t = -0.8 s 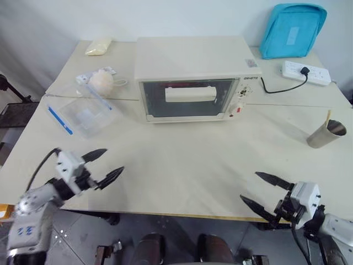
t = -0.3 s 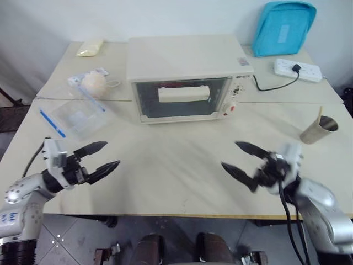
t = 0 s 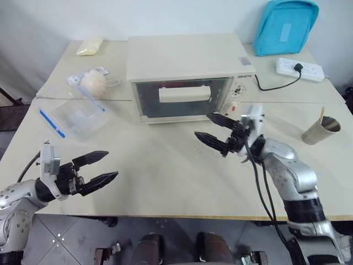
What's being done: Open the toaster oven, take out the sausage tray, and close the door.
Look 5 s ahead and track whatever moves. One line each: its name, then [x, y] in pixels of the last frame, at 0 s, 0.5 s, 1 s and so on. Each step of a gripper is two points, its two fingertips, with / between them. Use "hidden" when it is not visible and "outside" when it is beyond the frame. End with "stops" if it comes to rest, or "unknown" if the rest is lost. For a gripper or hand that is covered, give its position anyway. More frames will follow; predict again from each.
glass toaster oven door with white handle: [182, 99] [181, 99] [179, 117] [180, 121] [179, 133] [179, 142] [174, 142] [174, 142] [171, 142] [169, 141] [176, 140]
metal baking tray: [175, 87] [174, 87] [173, 87] [174, 86] [173, 86] [174, 87] [168, 87] [168, 87] [166, 89] [164, 92] [174, 112]
red sausage: [167, 87] [166, 87] [164, 88] [165, 87] [165, 88] [165, 88] [158, 88] [158, 88] [157, 89] [156, 89] [165, 110]
red sausage: [174, 84] [173, 84] [171, 83] [171, 83] [171, 83] [172, 83] [165, 83] [165, 83] [164, 83] [164, 82] [174, 102]
left gripper: [109, 152]/[119, 172] [108, 146]/[120, 164] [106, 119]/[118, 131] [131, 107]/[135, 113] [146, 126]/[147, 129] [151, 142]/[152, 144] [114, 138]/[128, 151] [113, 130]/[132, 147] [121, 111]/[139, 128] [129, 92]/[146, 109] [123, 99]/[139, 114]
right gripper: [207, 115]/[194, 132] [202, 101]/[186, 118] [199, 123]/[187, 149] [199, 128]/[188, 156] [232, 131]/[216, 156] [234, 104]/[216, 129] [181, 88]/[183, 96] [173, 90]/[173, 93] [171, 96]/[171, 99] [169, 102]/[169, 104] [181, 123]/[182, 127]

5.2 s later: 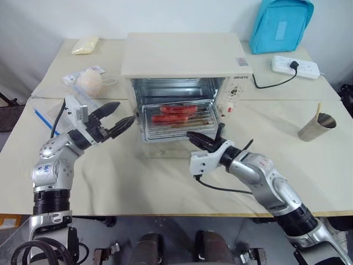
glass toaster oven door with white handle: [179, 140] [179, 140] [179, 140] [179, 140] [179, 140] [179, 138] [180, 130] [185, 98] [184, 98] [190, 99] [192, 100]
metal baking tray: [180, 120] [175, 125] [170, 130] [166, 134] [125, 150] [88, 154] [71, 145] [84, 148] [137, 162] [167, 161] [192, 162]
red sausage: [170, 118] [165, 124] [160, 130] [157, 143] [123, 159] [91, 165] [77, 156] [89, 159] [133, 172] [162, 164] [190, 157]
red sausage: [179, 109] [173, 113] [167, 116] [163, 121] [127, 146] [93, 152] [79, 145] [92, 149] [142, 162] [172, 160] [199, 156]
left gripper: [120, 102]/[136, 116] [130, 119]/[140, 128] [140, 135]/[144, 140] [143, 144]/[143, 146] [109, 165]/[110, 167] [79, 177]/[82, 178] [68, 168]/[71, 169] [77, 171]/[80, 172] [118, 177]/[120, 180] [147, 168]/[147, 171] [173, 162]/[173, 164]
right gripper: [187, 132]/[188, 136] [184, 137]/[185, 141] [181, 142]/[182, 146] [182, 144]/[184, 155] [216, 130]/[209, 153] [228, 142]/[225, 149] [217, 132]/[216, 135] [227, 103]/[226, 106] [248, 144]/[237, 168] [258, 157]/[245, 181] [264, 166]/[249, 191]

